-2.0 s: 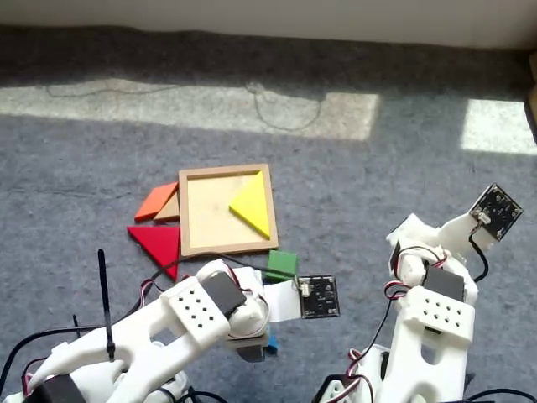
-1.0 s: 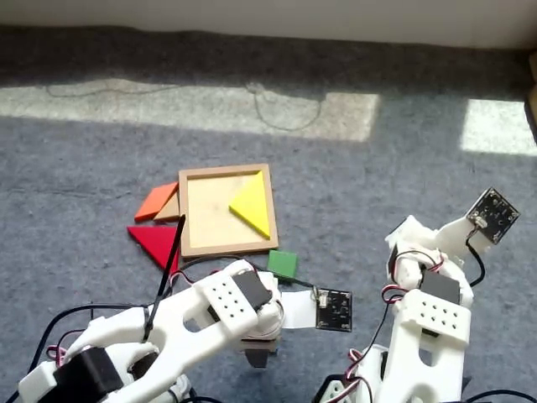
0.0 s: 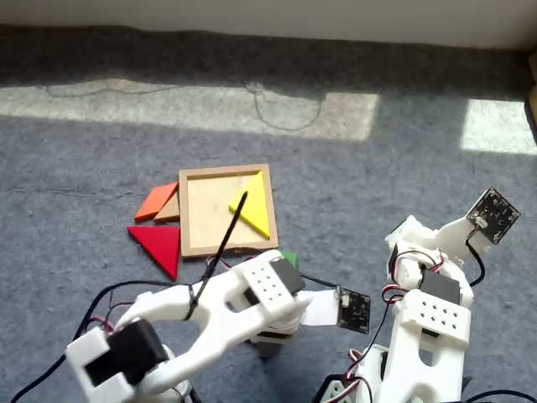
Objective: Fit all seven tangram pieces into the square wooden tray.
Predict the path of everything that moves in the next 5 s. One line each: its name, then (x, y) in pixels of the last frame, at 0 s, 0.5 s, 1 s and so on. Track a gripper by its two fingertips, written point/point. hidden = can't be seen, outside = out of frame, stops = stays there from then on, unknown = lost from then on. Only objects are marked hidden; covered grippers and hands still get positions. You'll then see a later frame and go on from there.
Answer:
left gripper: (264, 334)/(266, 359) (263, 332)/(265, 355) (262, 330)/(265, 352) (260, 323)/(264, 343) (251, 310)/(260, 330) (237, 296)/(254, 314) (242, 274)/(265, 286) (254, 263)/(281, 276) (264, 262)/(291, 279) (267, 255)/(294, 272) (235, 219)/(260, 233)

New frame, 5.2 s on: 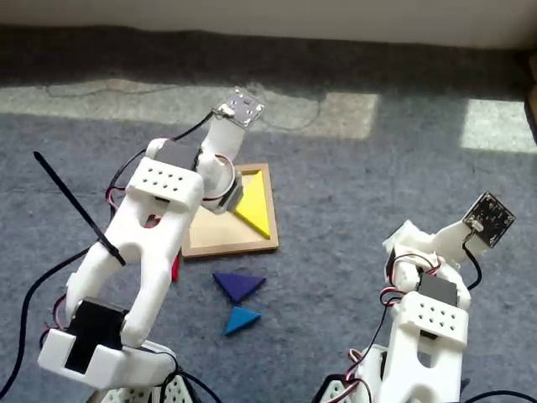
green square: hidden hidden (216, 194) (216, 194) (216, 194) (221, 196) (224, 195) (226, 193) stops
left gripper: (213, 197)/(237, 209) (212, 193)/(239, 204) (211, 189)/(240, 198) (186, 177)/(215, 182) (188, 182)/(200, 185) (205, 181)/(213, 184) (191, 177)/(199, 181) (168, 174)/(177, 178) (146, 183)/(154, 188) (136, 221)/(176, 232) (145, 245)/(184, 256)
right gripper: (391, 240)/(398, 247) (391, 240)/(398, 247) (391, 240)/(398, 247) (391, 240)/(398, 247) (391, 240)/(398, 247) (391, 240)/(398, 247) (388, 240)/(395, 246) (385, 239)/(392, 245) (376, 238)/(383, 245) (371, 238)/(378, 244) (371, 238)/(378, 244)

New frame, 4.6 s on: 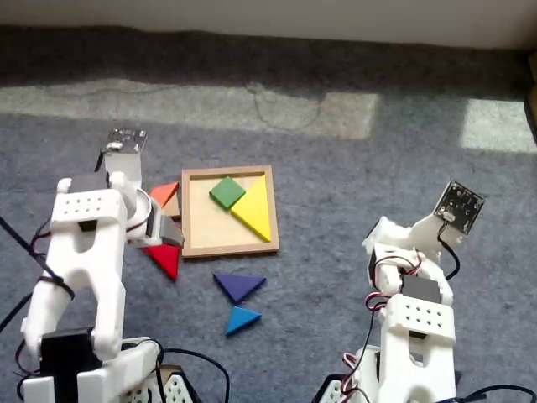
large red triangle: (160, 246) (163, 246) (115, 228) (113, 229) (110, 230) (109, 231) (109, 231) (110, 233) (117, 237) stops
left gripper: (135, 230)/(182, 242) (148, 249)/(185, 259) (81, 237)/(113, 242) (86, 229)/(120, 234) (90, 221)/(127, 226) (92, 218)/(135, 227) (92, 224)/(142, 238) (96, 224)/(138, 237) (106, 219)/(134, 228) (115, 220)/(157, 234) (100, 232)/(149, 244)

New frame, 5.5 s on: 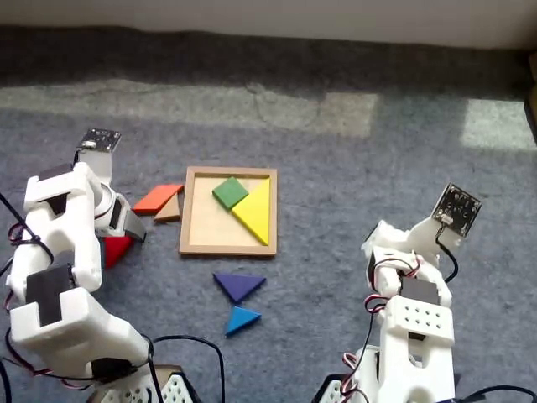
large red triangle: (116, 235) (118, 235) (121, 209) stops
orange parallelogram: (157, 199) (159, 199) (159, 191) (159, 189) (159, 189) hidden hidden hidden (157, 187) stops
left gripper: (100, 231)/(145, 238) (104, 227)/(154, 231) (109, 220)/(139, 224) (117, 208)/(146, 211) (139, 200)/(167, 206) (154, 203)/(181, 211) (158, 207)/(181, 215) (181, 201)/(197, 212) (212, 192)/(222, 206) (234, 184)/(237, 201) (247, 179)/(249, 202)

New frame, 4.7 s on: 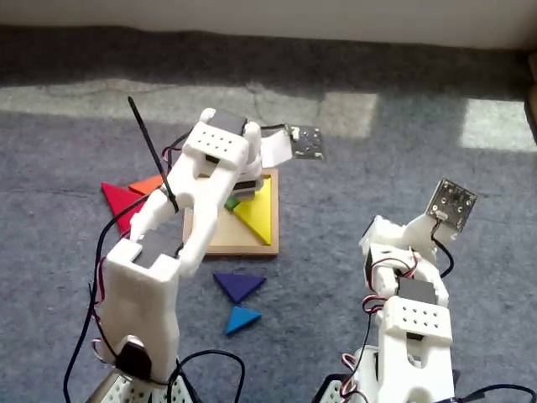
left gripper: (244, 182)/(246, 200) (249, 177)/(252, 204) (241, 178)/(247, 196) (236, 176)/(243, 190) (216, 172)/(222, 185) (221, 180)/(227, 192) (232, 168)/(239, 179) (230, 186)/(243, 201) (221, 226)/(240, 246) (212, 265)/(237, 292) (220, 283)/(247, 308)

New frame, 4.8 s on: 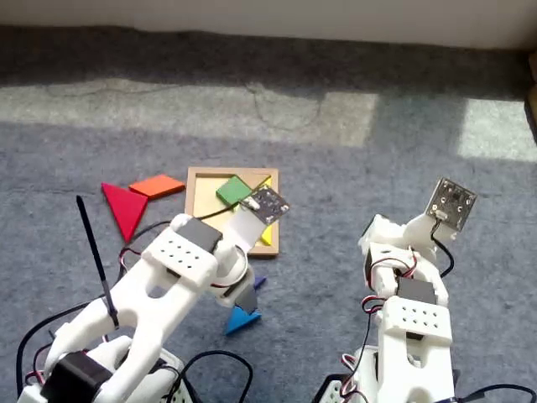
purple triangle: (238, 285) (238, 285) (238, 285) (249, 279) (259, 273) (265, 269) (264, 270) (263, 270) (263, 270) (262, 270) (260, 273)
left gripper: (227, 283)/(252, 311) (210, 283)/(241, 303) (218, 288)/(241, 306) (228, 281)/(249, 299) (239, 273)/(256, 292) (247, 269)/(265, 290) (251, 270)/(274, 295) (256, 270)/(284, 301) (254, 272)/(279, 296) (252, 271)/(278, 287) (253, 264)/(283, 274)

